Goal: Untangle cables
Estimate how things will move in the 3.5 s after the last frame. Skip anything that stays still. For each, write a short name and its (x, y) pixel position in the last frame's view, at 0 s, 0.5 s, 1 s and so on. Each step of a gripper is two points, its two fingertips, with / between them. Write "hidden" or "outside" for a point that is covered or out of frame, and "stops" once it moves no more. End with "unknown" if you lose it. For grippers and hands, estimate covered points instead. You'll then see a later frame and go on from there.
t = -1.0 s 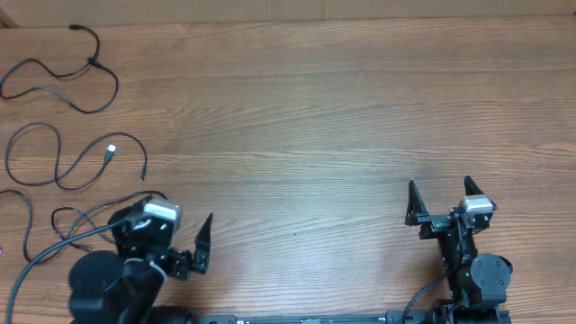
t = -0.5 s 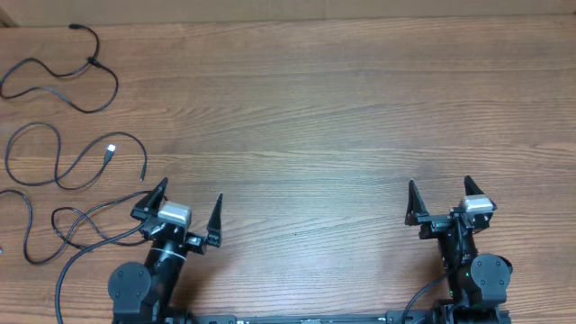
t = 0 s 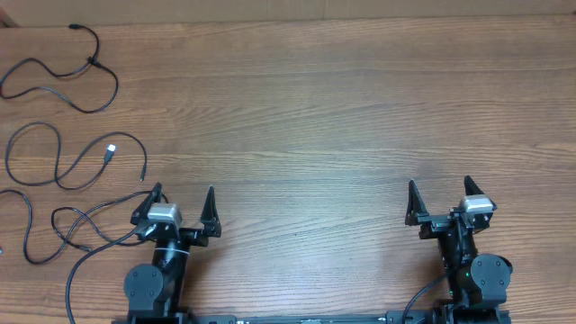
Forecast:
robot's left gripper: (161, 184)/(209, 187) (152, 191)/(201, 189) stops

